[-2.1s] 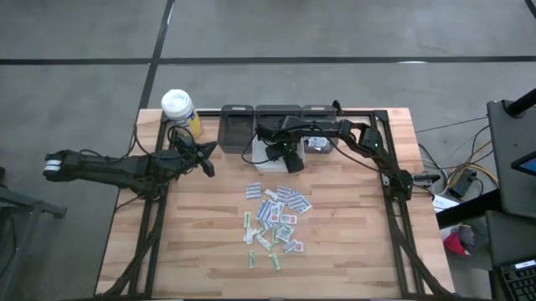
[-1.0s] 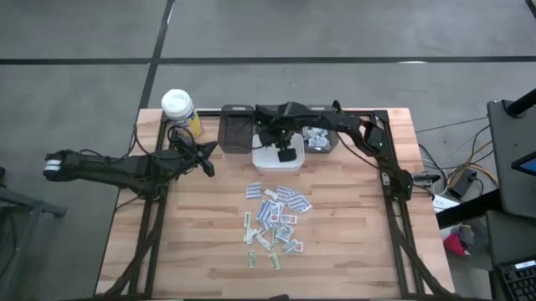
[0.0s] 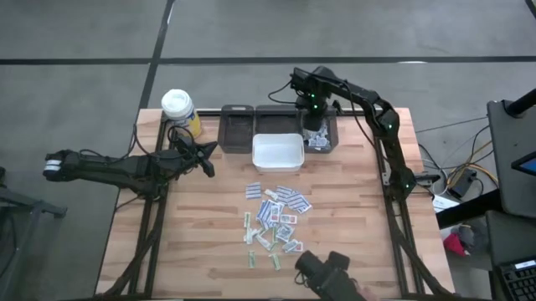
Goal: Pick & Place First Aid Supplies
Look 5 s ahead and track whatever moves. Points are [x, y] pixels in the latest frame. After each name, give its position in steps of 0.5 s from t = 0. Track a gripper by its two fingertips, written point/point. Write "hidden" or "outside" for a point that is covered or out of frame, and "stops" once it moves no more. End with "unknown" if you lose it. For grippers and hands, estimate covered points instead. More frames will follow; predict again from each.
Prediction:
robot's left gripper: [215, 141]/[215, 141] [216, 142]/[216, 142] [217, 144]/[217, 144] [221, 151]/[221, 151] [224, 165]/[224, 165] [220, 169]/[220, 169] [215, 170]/[215, 170] stops
robot's right gripper: [317, 122]/[317, 122] [312, 116]/[314, 112] [312, 148]/[312, 145] [310, 202]/[308, 199] [301, 226]/[298, 222] [289, 230]/[288, 224] [287, 231]/[287, 226] stops

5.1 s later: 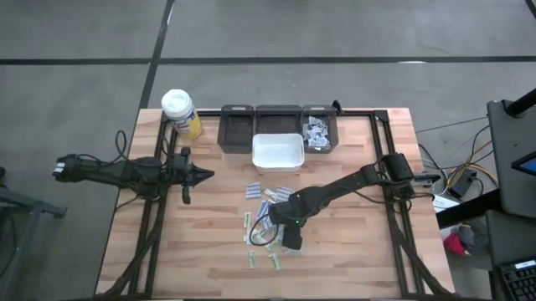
robot's right gripper: [287, 234]/[288, 229] [288, 232]/[288, 232] [297, 230]/[297, 230] [312, 227]/[312, 227] [312, 229]/[313, 225] [316, 228]/[316, 227] [317, 226]/[317, 226] [313, 224]/[313, 224] stops

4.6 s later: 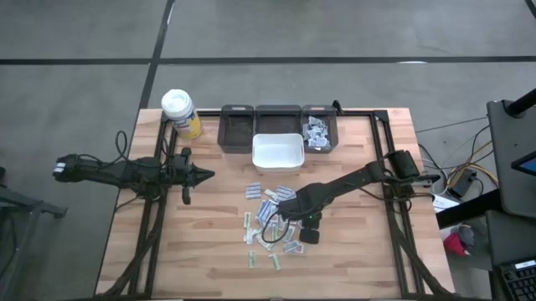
robot's right gripper: [310, 225]/[310, 224] [311, 226]/[311, 226] [307, 230]/[307, 230] [309, 156]/[309, 156] [329, 128]/[329, 128] [326, 127]/[327, 125] [315, 173]/[315, 171] [311, 221]/[311, 217] [307, 226]/[310, 219] [309, 227]/[312, 222] [312, 222]/[313, 221]

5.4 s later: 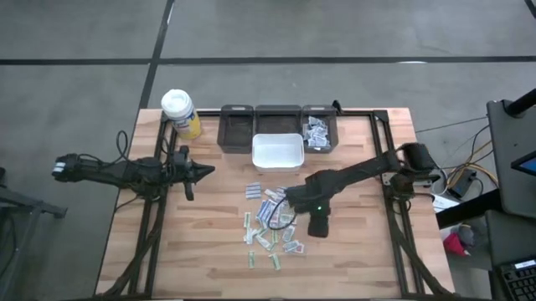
robot's right gripper: [318, 225]/[318, 225] [309, 162]/[309, 162] [326, 129]/[326, 129] [321, 127]/[321, 127] [317, 122]/[319, 118] [306, 166]/[307, 162] [300, 192]/[302, 187] [296, 201]/[296, 194] [297, 203]/[296, 196] [295, 198]/[294, 190] [295, 199]/[295, 193]

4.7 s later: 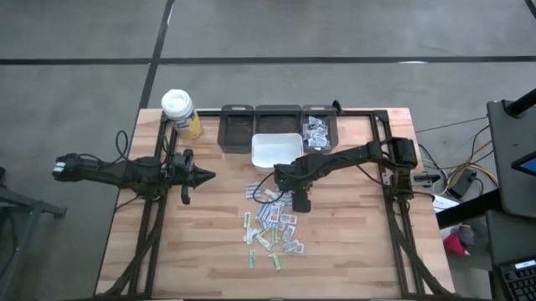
robot's right gripper: [295, 198]/[294, 191] [295, 199]/[295, 193] [295, 199]/[295, 192] [295, 199]/[295, 193] [295, 200]/[295, 195] [295, 198]/[295, 195] [297, 197]/[297, 197] [301, 196]/[301, 196] [304, 207]/[305, 203] [296, 210]/[297, 202] [295, 216]/[295, 208]

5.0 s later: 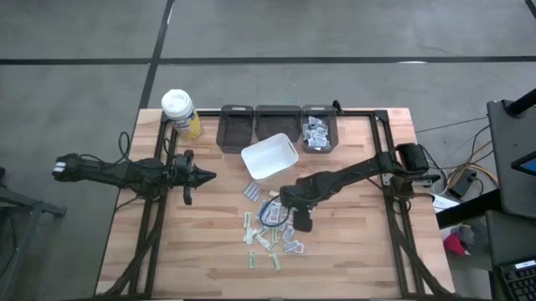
robot's left gripper: [217, 176]/[217, 176] [217, 176]/[217, 176] [217, 176]/[217, 176] [217, 176]/[217, 176] [217, 176]/[217, 176] [217, 176]/[217, 176] [217, 175]/[217, 175] [216, 169]/[216, 169] [215, 164]/[215, 164] stops
robot's right gripper: [295, 216]/[295, 208] [295, 212]/[296, 205] [295, 211]/[296, 205] [297, 208]/[297, 206] [298, 209]/[298, 209] [300, 211]/[300, 211] [301, 181]/[301, 181] [281, 137]/[281, 137] [276, 122]/[276, 122] [278, 122]/[278, 121] [276, 126]/[277, 121]

